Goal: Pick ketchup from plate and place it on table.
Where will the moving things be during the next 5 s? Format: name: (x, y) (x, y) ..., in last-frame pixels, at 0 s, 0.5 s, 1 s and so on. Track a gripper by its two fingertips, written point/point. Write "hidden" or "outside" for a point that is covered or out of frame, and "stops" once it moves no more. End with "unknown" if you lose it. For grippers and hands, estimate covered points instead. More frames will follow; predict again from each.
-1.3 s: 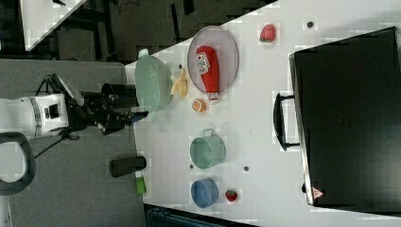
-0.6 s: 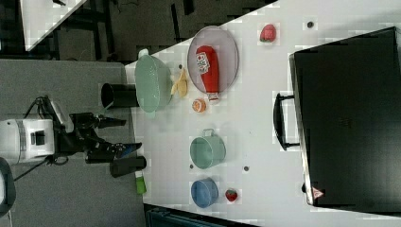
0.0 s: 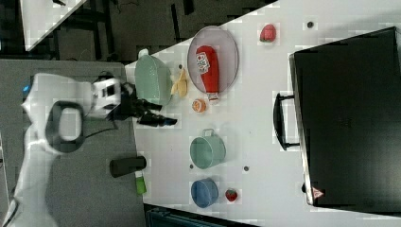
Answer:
red ketchup bottle: (208, 71) (208, 70) (208, 70) (207, 69) (206, 65) (206, 61) (202, 60) (190, 65) (176, 71) (203, 96) (230, 120)
black robot gripper: (177, 122)/(162, 107) (192, 107)/(177, 96) (207, 93)/(191, 85) (222, 78)/(206, 74) (222, 73)/(205, 70) (219, 68)/(203, 67) (212, 69)/(198, 67) (199, 77)/(184, 75) (184, 86)/(169, 85) (210, 109)/(195, 106) (236, 132)/(222, 128)

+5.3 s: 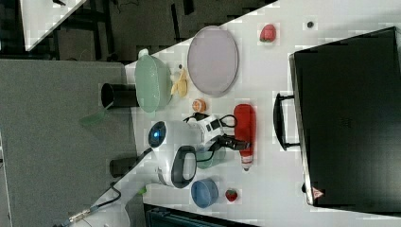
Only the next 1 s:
black robot gripper: (250, 145)/(237, 140) (209, 135)/(195, 123) (169, 124)/(153, 105)

